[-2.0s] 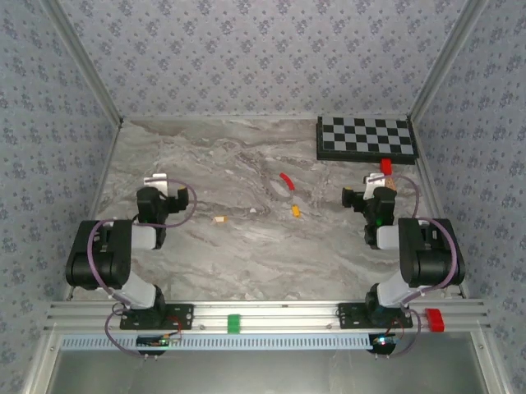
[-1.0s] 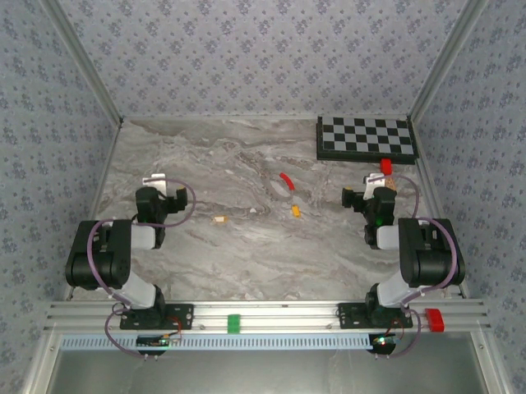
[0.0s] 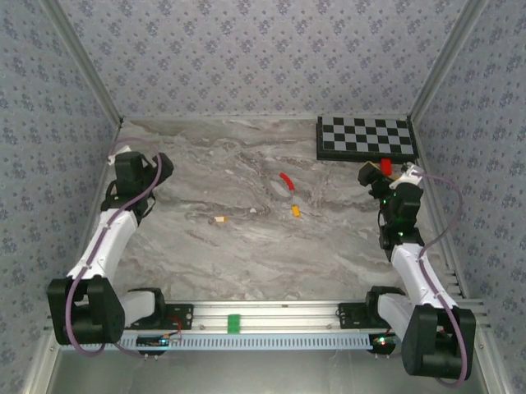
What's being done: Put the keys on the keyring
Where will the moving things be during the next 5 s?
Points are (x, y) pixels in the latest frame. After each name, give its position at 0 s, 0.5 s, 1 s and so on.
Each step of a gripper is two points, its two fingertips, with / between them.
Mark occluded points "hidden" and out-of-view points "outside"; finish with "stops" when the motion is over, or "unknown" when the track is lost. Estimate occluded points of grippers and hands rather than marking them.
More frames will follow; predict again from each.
robot's left gripper: (138, 179)/(161, 161) (198, 189)/(222, 186) (250, 190)/(262, 195) (269, 202)/(277, 208) (272, 198)/(279, 204) (275, 198)/(275, 198) (275, 195)/(275, 195) (274, 201)/(274, 201) (270, 203)/(274, 205) (267, 204)/(273, 208) (264, 204)/(271, 209)
robot's right gripper: (370, 164)/(393, 177) (317, 179)/(342, 184) (320, 184)/(345, 189) stops

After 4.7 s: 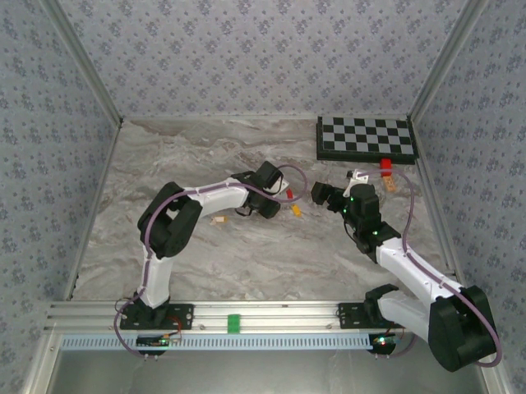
large keyring with red grip: (280, 193) (280, 192) (277, 194) (267, 197) (264, 191) (264, 187) (265, 188) (268, 193) (271, 197) stops
robot's left gripper: (266, 205)/(272, 210) (267, 206)/(270, 208) (266, 201)/(266, 201) (266, 184)/(266, 184) (260, 170)/(260, 170) (260, 171)/(260, 171) (260, 171)/(260, 171) (266, 179)/(266, 179) (272, 184)/(272, 185) stops
robot's right gripper: (318, 184)/(343, 189) (317, 184)/(343, 190) (317, 185)/(342, 190) (312, 187)/(334, 189) (297, 181)/(310, 177) (287, 185)/(299, 179) (281, 191)/(290, 186) (285, 185)/(290, 181) (281, 182)/(283, 179) (277, 183)/(278, 181) (276, 183)/(276, 183)

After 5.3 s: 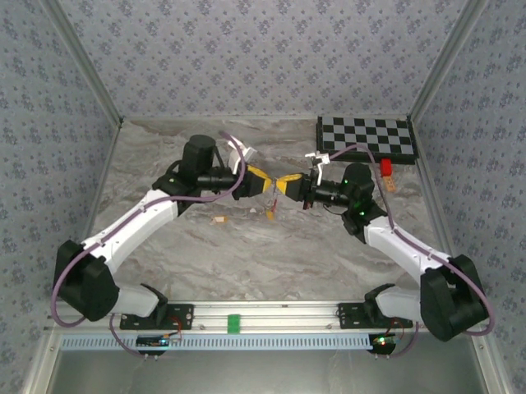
robot's right gripper: (277, 183)/(277, 183) (278, 185)/(278, 185) (279, 177)/(279, 177) (278, 178)/(278, 178) (274, 181)/(274, 181) (273, 182)/(273, 182) (275, 180)/(277, 179) (288, 174)/(294, 173) (284, 170)/(286, 170) (281, 168)/(280, 167) (277, 172)/(276, 171)

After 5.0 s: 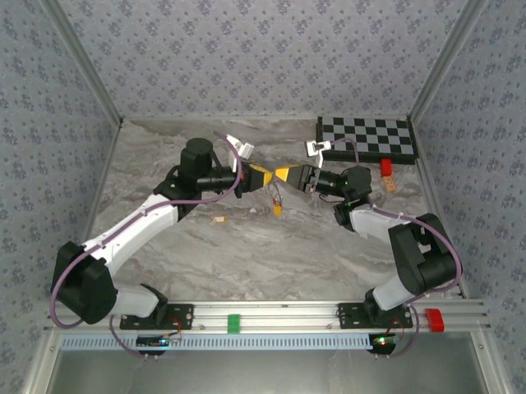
large keyring with red grip: (275, 193) (275, 191) (273, 192) (272, 193) (271, 194) (270, 195) (270, 196) (270, 197) (274, 200) (279, 203) (279, 215)
robot's left gripper: (271, 175)/(271, 175) (269, 173)/(269, 173) (269, 173)/(269, 173) (269, 173)/(269, 173) (269, 174)/(269, 174) (265, 171)/(269, 175) (262, 169)/(266, 173) (266, 176)/(270, 179) (260, 172)/(266, 175) (217, 177)/(237, 178) (201, 199)/(220, 198)
robot's right gripper: (277, 172)/(276, 171) (274, 174)/(273, 174) (274, 175)/(274, 174) (274, 174)/(274, 174) (274, 175)/(274, 175) (274, 177)/(274, 177) (274, 177)/(274, 177) (274, 179)/(274, 179) (276, 180)/(276, 180) (284, 185)/(284, 185) (287, 202)/(287, 202)

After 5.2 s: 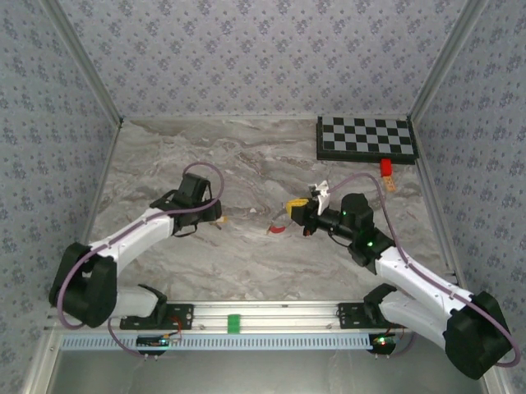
key with yellow tag: (217, 221) (217, 221) (218, 221) (218, 217) hidden hidden hidden hidden (239, 239) stops
robot's left gripper: (200, 210)/(215, 208) (206, 214)/(214, 212) (209, 216)/(213, 216) (212, 213)/(212, 213) (227, 203)/(227, 203) (236, 226)/(236, 226) (234, 236)/(234, 236) (240, 235)/(240, 235) (234, 225)/(244, 227) (235, 223)/(244, 224) (239, 227)/(246, 229)
robot's right gripper: (287, 205)/(287, 205) (288, 204)/(288, 204) (288, 204)/(288, 204) (288, 204)/(288, 204) (288, 204)/(288, 204) (288, 204)/(288, 204) (288, 204)/(288, 204) (287, 206)/(287, 206) (287, 205)/(287, 205) (288, 205)/(288, 205) (297, 203)/(297, 203)

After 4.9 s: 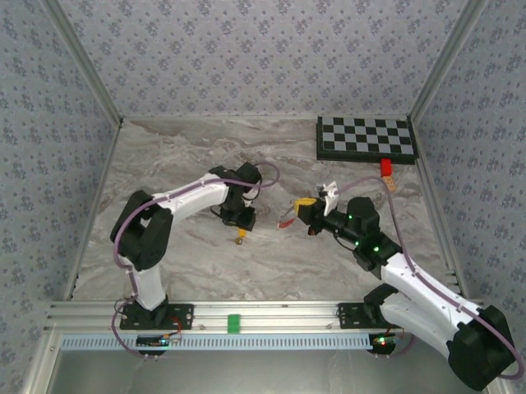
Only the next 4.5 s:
robot's left gripper: (239, 227)/(246, 229) (238, 233)/(244, 235) (238, 235)/(243, 237) (240, 237)/(241, 237) (241, 230)/(241, 230) (240, 237)/(240, 238) (239, 237)/(242, 238) (239, 238)/(242, 239) (239, 238)/(241, 239) (240, 235)/(240, 235)

